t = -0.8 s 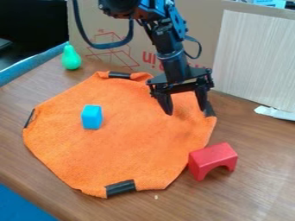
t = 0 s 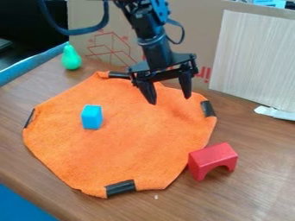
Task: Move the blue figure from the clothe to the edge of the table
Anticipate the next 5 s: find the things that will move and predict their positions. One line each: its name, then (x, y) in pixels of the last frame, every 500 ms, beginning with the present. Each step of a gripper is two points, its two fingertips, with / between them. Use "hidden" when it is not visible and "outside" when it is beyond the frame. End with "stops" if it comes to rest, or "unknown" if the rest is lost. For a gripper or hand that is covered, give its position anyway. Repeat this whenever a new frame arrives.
blue cube: (92, 117) (92, 117) (92, 117) (92, 117) (92, 117) (84, 107) (76, 96) (55, 92) (27, 91) (2, 92) (0, 95)
black robot gripper: (153, 104)/(188, 98) (119, 100)/(151, 98) (85, 96)/(115, 98) (76, 111)/(107, 117) (72, 112)/(104, 119) (69, 107)/(95, 110) (65, 102)/(87, 100) (47, 99)/(66, 95) (21, 97)/(37, 92) (0, 96)/(10, 92) (0, 103)/(9, 97)

